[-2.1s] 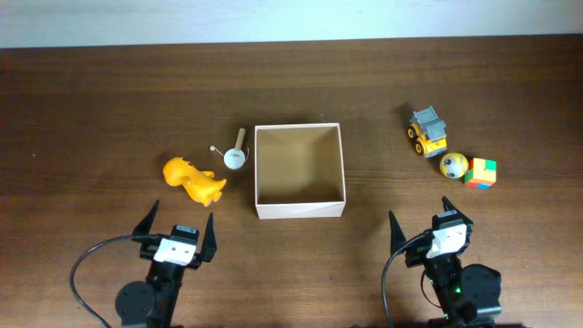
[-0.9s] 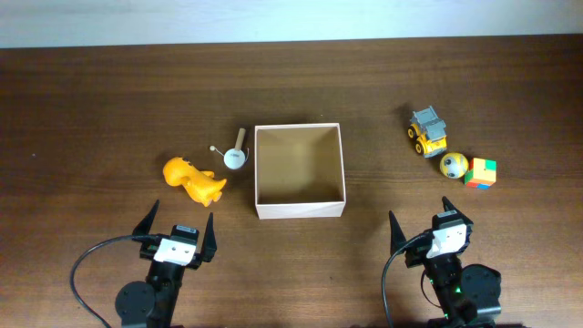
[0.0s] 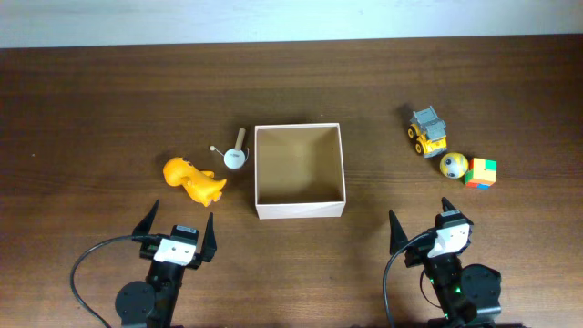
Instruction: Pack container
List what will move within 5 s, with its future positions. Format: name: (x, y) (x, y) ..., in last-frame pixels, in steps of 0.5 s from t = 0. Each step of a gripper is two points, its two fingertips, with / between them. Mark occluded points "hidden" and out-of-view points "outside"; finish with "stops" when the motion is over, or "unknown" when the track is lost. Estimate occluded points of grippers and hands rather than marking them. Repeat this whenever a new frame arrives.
yellow and grey toy truck: (427, 132) (427, 132) (427, 132) (427, 132) (427, 132) (427, 132) (427, 128) (421, 94) (347, 98) (291, 127) (284, 141)
robot's right gripper: (392, 212)/(438, 201) (394, 210)/(439, 200) (389, 131)/(438, 120) (421, 100)/(468, 96) (412, 123)/(452, 119) (411, 139)/(447, 139) (416, 138)/(435, 137) (410, 94)/(428, 95) (337, 106)/(345, 99) (276, 145)/(291, 131) (271, 161)/(291, 154)

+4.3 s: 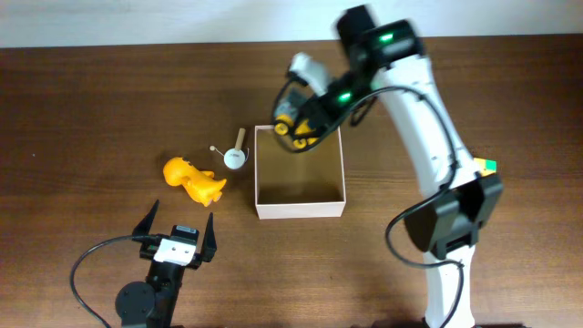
yellow and grey toy truck: (294, 121) (287, 134) (280, 148) (276, 151) (274, 160) (274, 160) (272, 160) stops
robot's right gripper: (293, 134)/(303, 123) (273, 148)/(292, 138) (264, 165)/(285, 160) (260, 155)/(286, 153) (258, 155)/(287, 151) (282, 153)/(301, 151) (292, 161)/(311, 158) (278, 160)/(296, 158) (286, 155)/(308, 152) (334, 114)/(365, 112) (440, 118)/(476, 129)

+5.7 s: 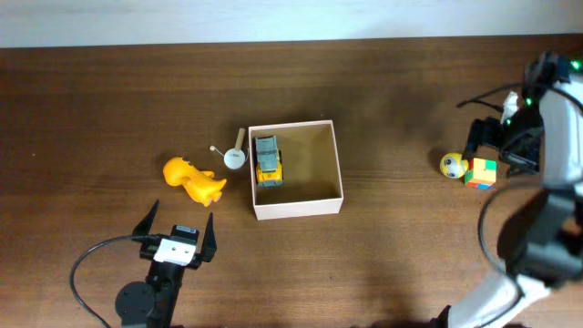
multicoloured puzzle cube: (481, 173) (481, 173) (481, 173) (481, 173) (481, 173) (481, 173) hidden (478, 172) (477, 172) (470, 165) (439, 124)
yellow ball with eye: (454, 165) (454, 165) (454, 165) (454, 165) (454, 167) (430, 172) (378, 175) (361, 165) (376, 150) (372, 138) (358, 134)
robot's right gripper: (464, 157)/(503, 173) (472, 168)/(518, 185) (483, 146)/(528, 162) (470, 159)/(512, 174) (466, 162)/(507, 176) (456, 181)/(493, 196) (456, 177)/(490, 189) (462, 176)/(485, 184) (466, 169)/(485, 175) (462, 169)/(480, 175) (434, 106)/(446, 113)

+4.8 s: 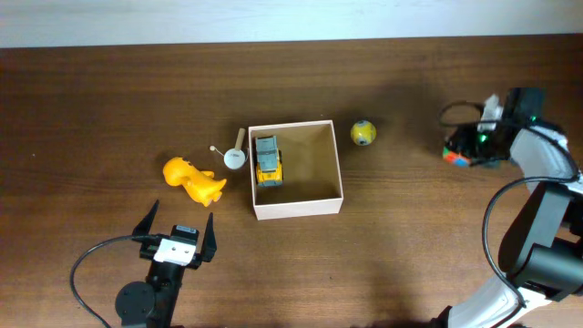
multicoloured puzzle cube: (459, 152) (410, 82) (308, 126) hidden hidden (318, 153) (318, 153) (319, 152) stops
yellow ball with eye: (363, 133) (349, 136) (347, 137) hidden hidden hidden hidden hidden hidden hidden (358, 135)
robot's right gripper: (446, 142)/(462, 150) (397, 80)/(401, 81) (298, 125)/(308, 123) (291, 140)/(309, 133) (300, 143)/(324, 138) (295, 148)/(310, 144) (292, 150)/(297, 149) (290, 149)/(294, 147) (301, 142)/(306, 140) (297, 143)/(302, 141) (316, 108)/(357, 100)

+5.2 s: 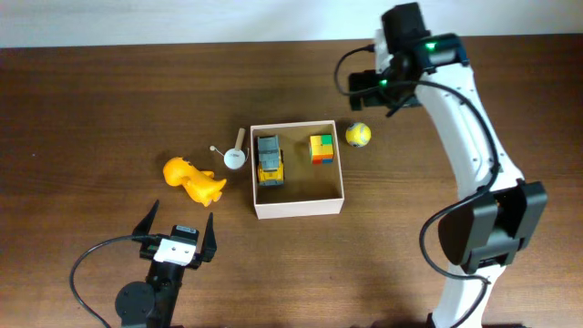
yellow ball with eye: (358, 135) (358, 135) (358, 135) (362, 132) (365, 130) (343, 100) (306, 142) (299, 158) (299, 161) stops
robot's right gripper: (351, 101)/(391, 99) (347, 121)/(382, 120) (346, 131)/(378, 130) (351, 135)/(372, 135) (354, 135)/(373, 134) (334, 89)/(352, 84) (286, 152)/(301, 143) (284, 158)/(309, 145) (287, 139)/(323, 120) (407, 79)/(452, 89) (457, 105)/(497, 125)

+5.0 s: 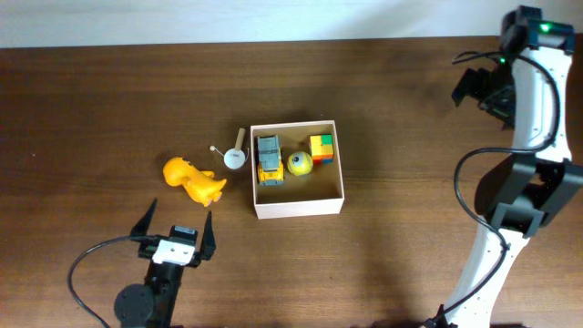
orange toy animal: (194, 180) (194, 180) (194, 180) (194, 180) (194, 180) (194, 180) (201, 156) (207, 132) (270, 145) (296, 167) (290, 182)
robot's left gripper: (157, 199)/(207, 211) (148, 177)/(199, 189) (171, 148)/(213, 152) (159, 186)/(199, 166) (176, 189)/(205, 171) (188, 180)/(189, 180) (187, 170)/(187, 170) (188, 124)/(188, 124) (272, 131)/(272, 131) (303, 154)/(303, 154) (289, 156)/(290, 178)

